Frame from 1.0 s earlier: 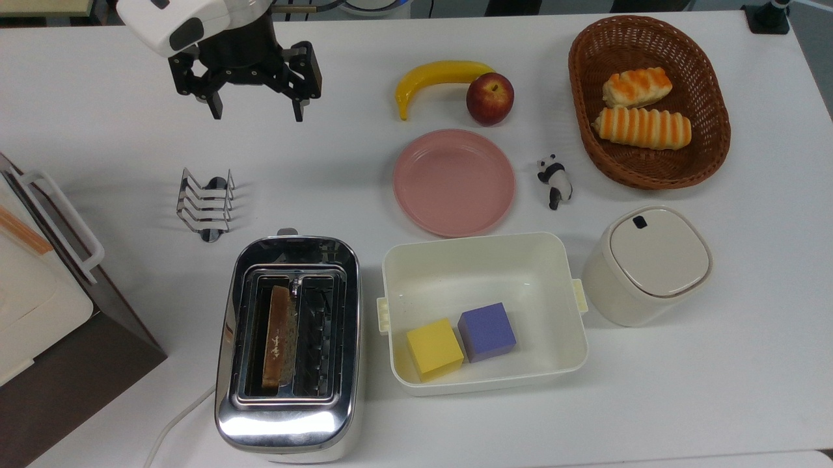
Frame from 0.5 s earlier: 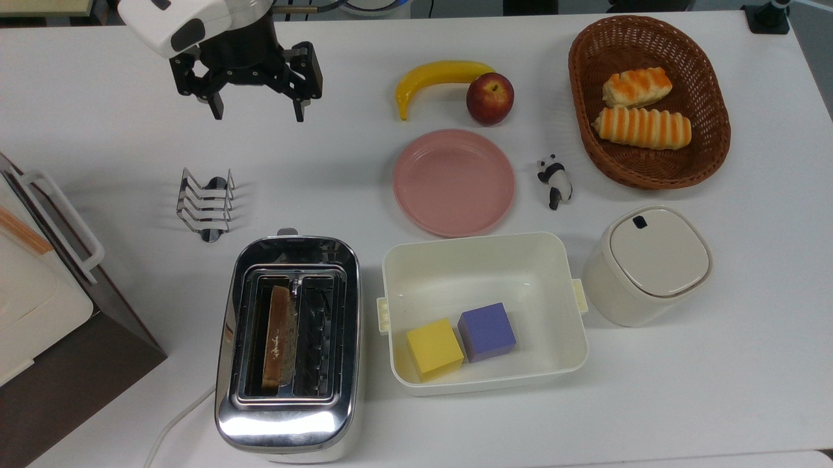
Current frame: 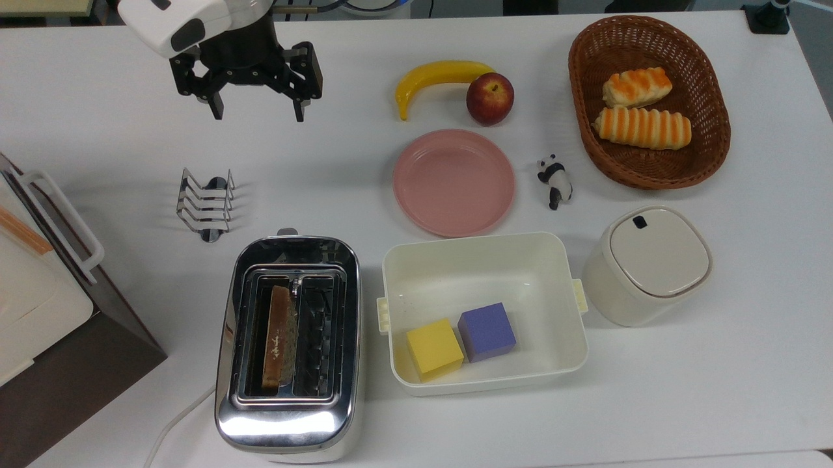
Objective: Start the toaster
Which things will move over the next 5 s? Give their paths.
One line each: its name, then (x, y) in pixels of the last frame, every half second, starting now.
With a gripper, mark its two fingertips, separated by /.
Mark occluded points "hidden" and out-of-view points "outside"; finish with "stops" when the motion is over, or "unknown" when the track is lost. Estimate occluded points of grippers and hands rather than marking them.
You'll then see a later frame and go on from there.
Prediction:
gripper: (224, 116)/(297, 117) (228, 118)/(294, 119) (251, 125)/(276, 125) (265, 126)/(266, 126) (268, 152)/(268, 152) (267, 204)/(268, 204) (271, 227)/(272, 227) (278, 234)/(279, 234) (283, 251)/(284, 251) stops

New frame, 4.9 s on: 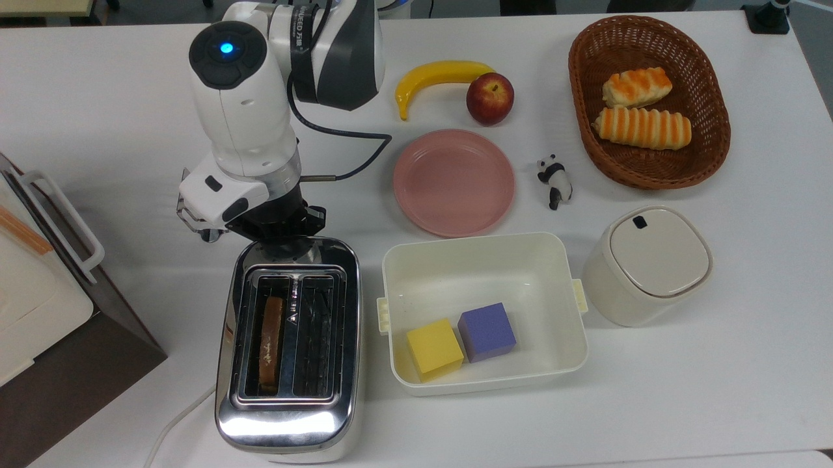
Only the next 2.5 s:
gripper: (287, 257)/(287, 257) (281, 259)/(282, 259) (268, 241)/(269, 241) (253, 201)/(270, 202) (214, 159)/(289, 161) (220, 141)/(293, 143)

